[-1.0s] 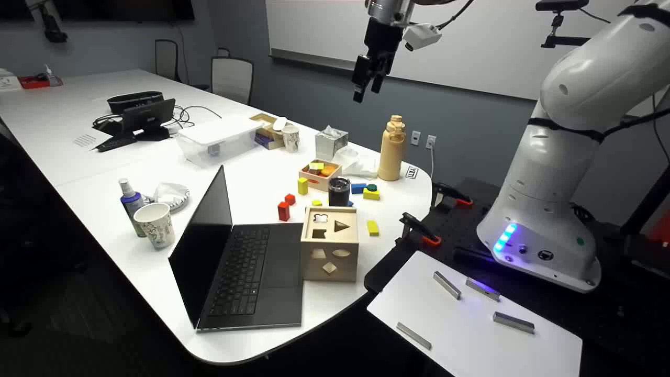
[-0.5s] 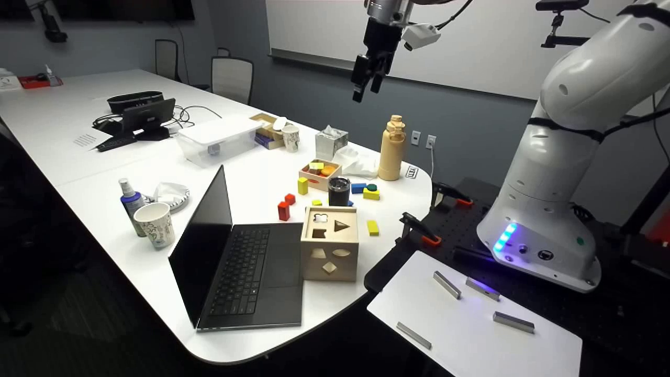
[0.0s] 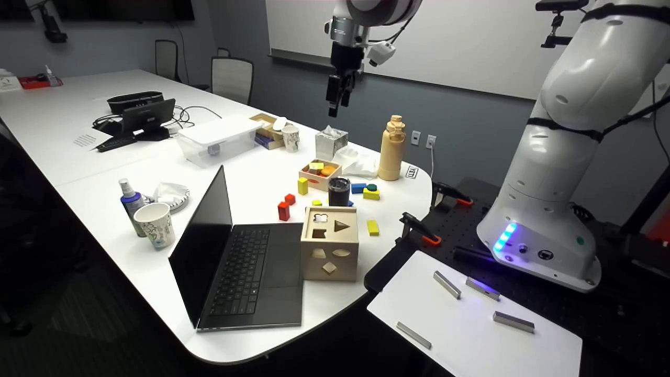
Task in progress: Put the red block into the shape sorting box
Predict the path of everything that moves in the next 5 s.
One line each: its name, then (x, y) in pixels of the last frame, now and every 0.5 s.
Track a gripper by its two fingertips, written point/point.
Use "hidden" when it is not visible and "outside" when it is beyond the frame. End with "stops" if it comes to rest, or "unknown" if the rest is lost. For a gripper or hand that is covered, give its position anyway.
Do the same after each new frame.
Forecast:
red block: (284, 210) (284, 210) (284, 210) (284, 210) (284, 210) (284, 210) (283, 213) (280, 207) (273, 179) (289, 165) (314, 181)
gripper: (343, 106)/(333, 116) (307, 139)/(298, 150) (283, 180)/(274, 192) (283, 196)/(273, 208) (288, 202)/(278, 214) (287, 204)/(277, 216) (284, 208)/(279, 213) (281, 203)/(277, 207) (273, 175)/(269, 180) (289, 161)/(285, 165) (316, 175)/(312, 180)

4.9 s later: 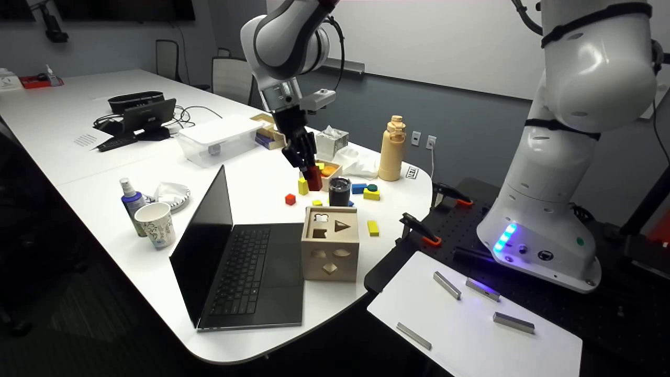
red block: (313, 179) (319, 194) (314, 212) (316, 220) (317, 221) (318, 223) (319, 225) (319, 226) (319, 227) (327, 238) (334, 249)
gripper: (313, 174)/(308, 178) (320, 189)/(316, 194) (313, 206)/(310, 212) (316, 214)/(313, 221) (317, 211)/(314, 218) (317, 213)/(315, 221) (318, 219)/(317, 227) (317, 219)/(316, 227) (317, 217)/(316, 225) (314, 213)/(313, 226) (312, 204)/(310, 225)

